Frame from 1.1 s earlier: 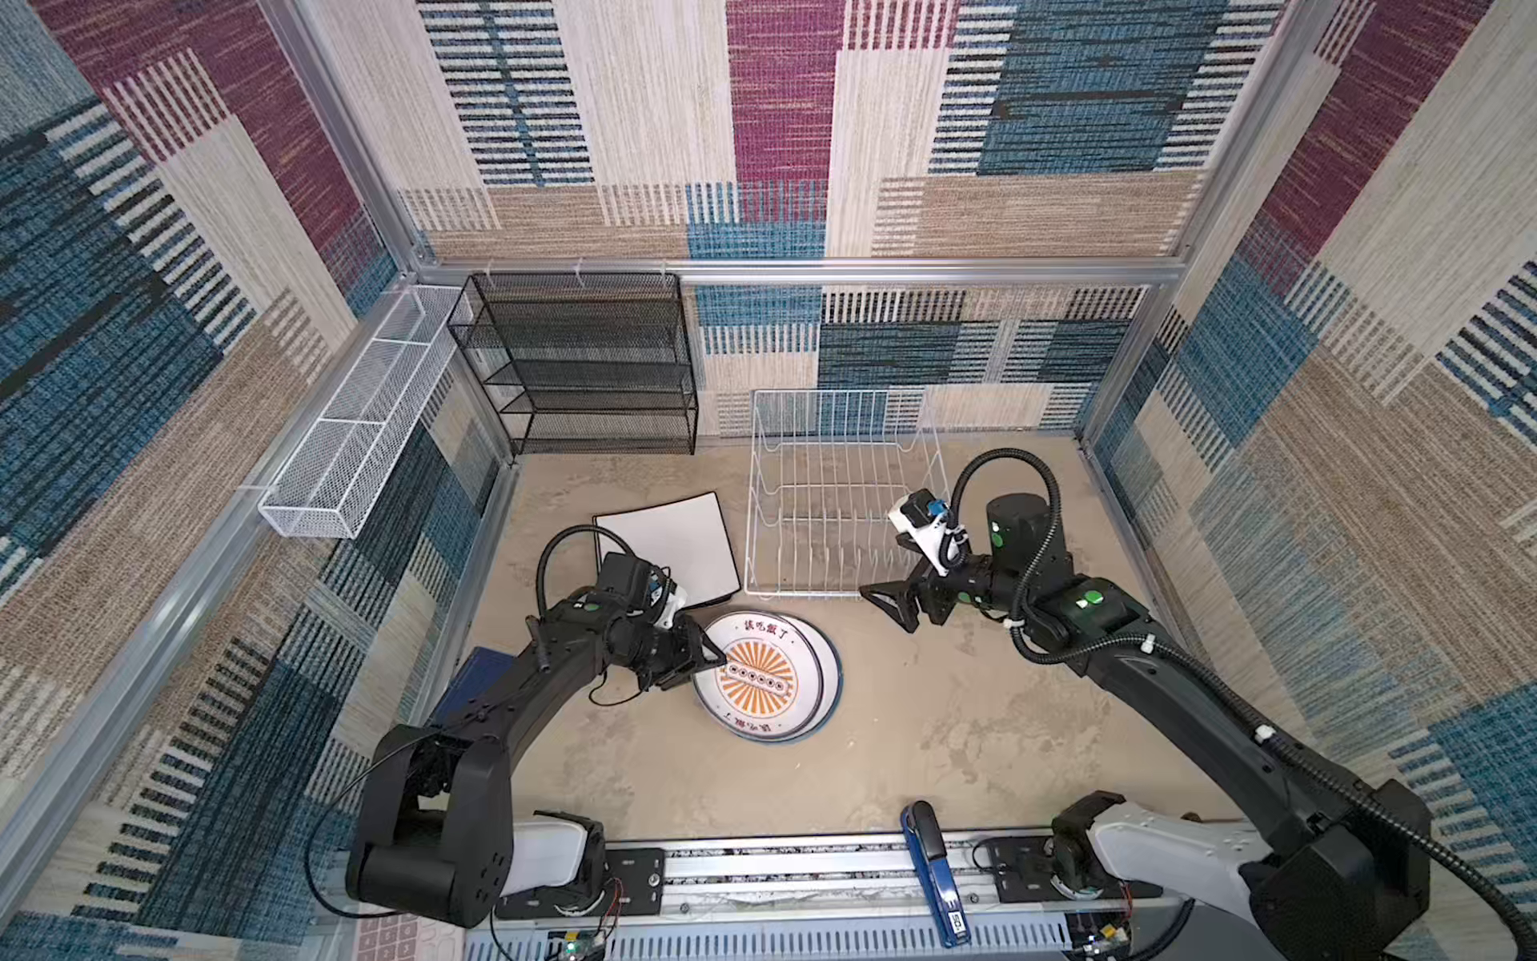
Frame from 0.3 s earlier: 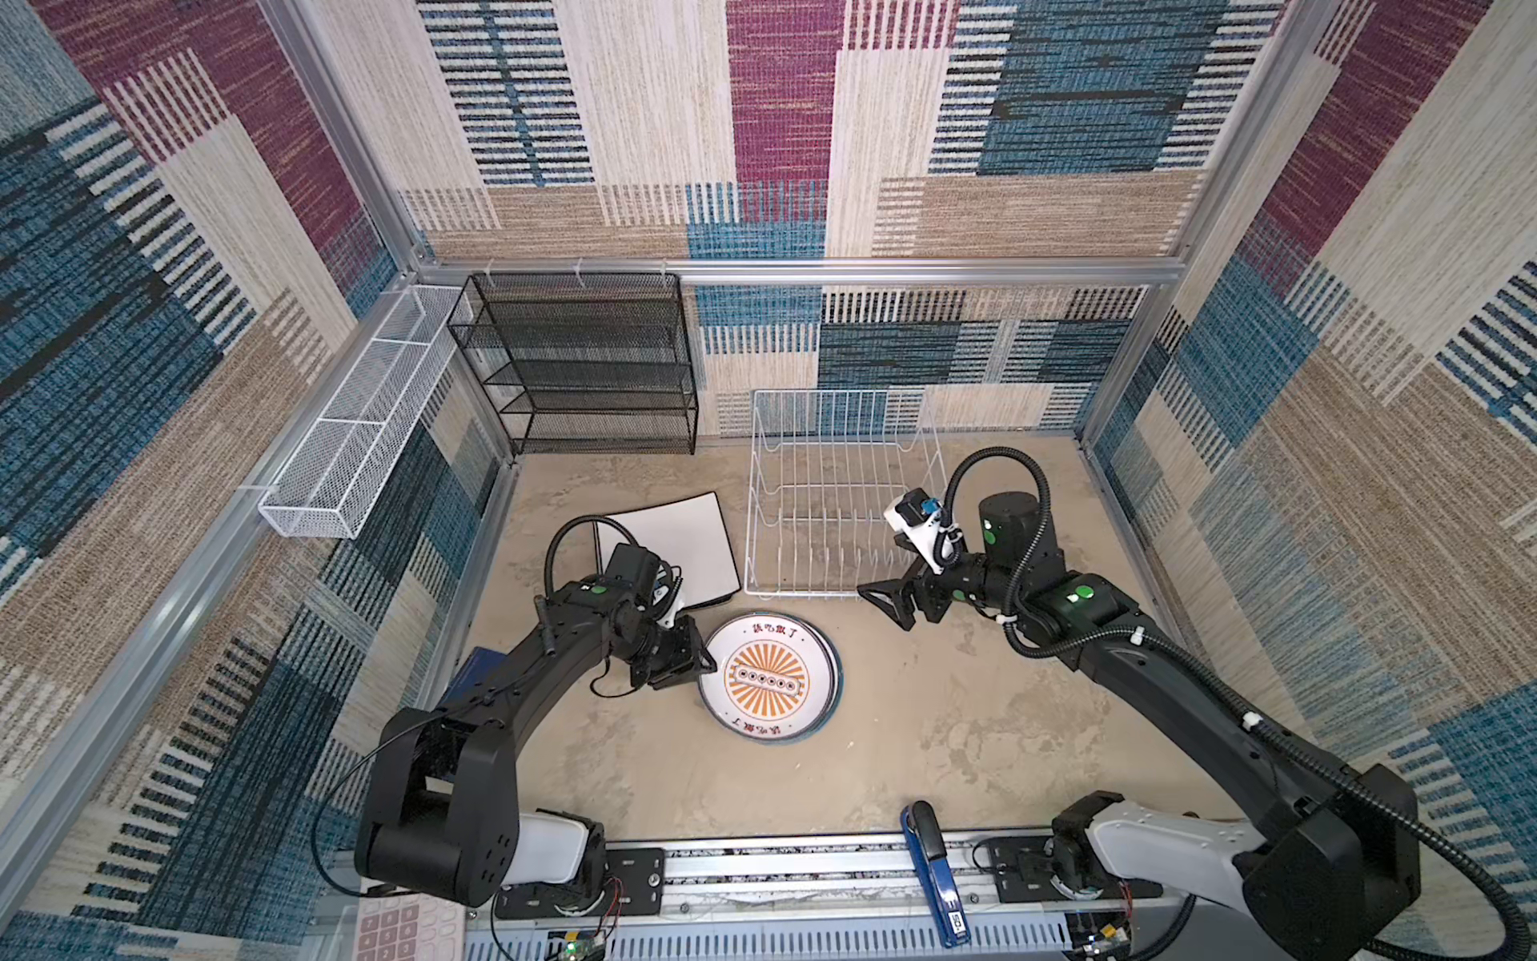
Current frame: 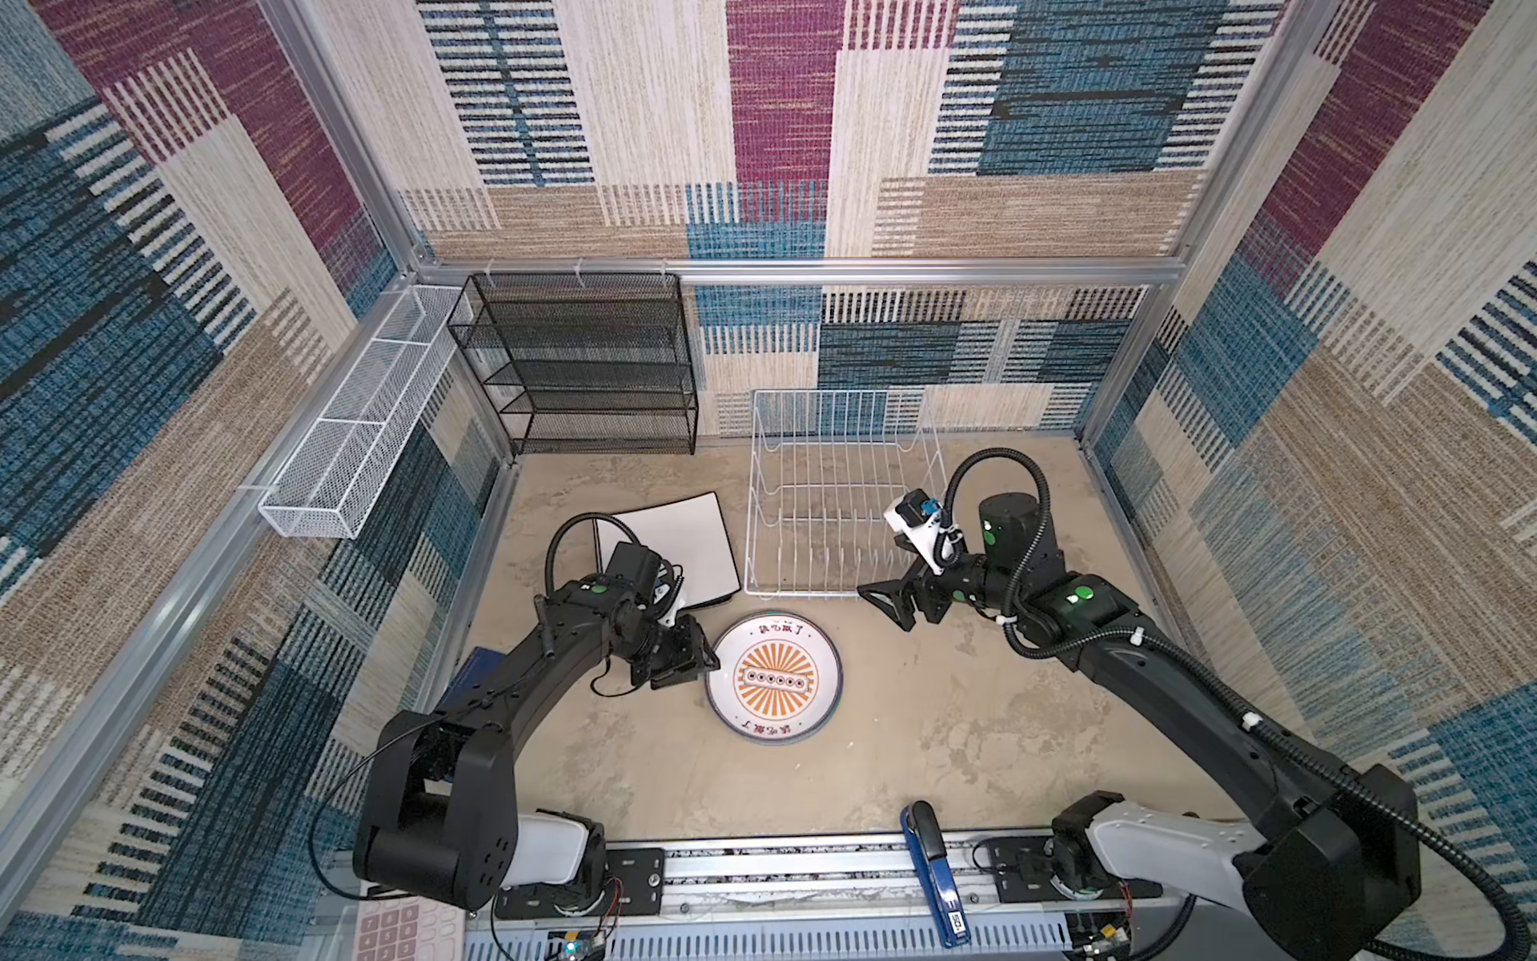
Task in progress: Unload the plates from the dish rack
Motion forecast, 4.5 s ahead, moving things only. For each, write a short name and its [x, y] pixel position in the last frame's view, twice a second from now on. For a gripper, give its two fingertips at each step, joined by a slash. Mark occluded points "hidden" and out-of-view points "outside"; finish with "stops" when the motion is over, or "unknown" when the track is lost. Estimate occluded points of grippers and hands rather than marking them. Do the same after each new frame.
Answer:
robot's left gripper: [696, 676]/[719, 666] [661, 618]/[706, 608] [590, 569]/[660, 564] [575, 603]/[641, 598] [587, 594]/[650, 590] [598, 581]/[661, 582] [587, 593]/[650, 594] [583, 579]/[644, 580] stops
robot's right gripper: [859, 590]/[895, 543] [886, 558]/[938, 516] [1000, 520]/[1076, 514] [1017, 564]/[1085, 575] [1019, 571]/[1084, 586] [995, 562]/[1058, 567] stops

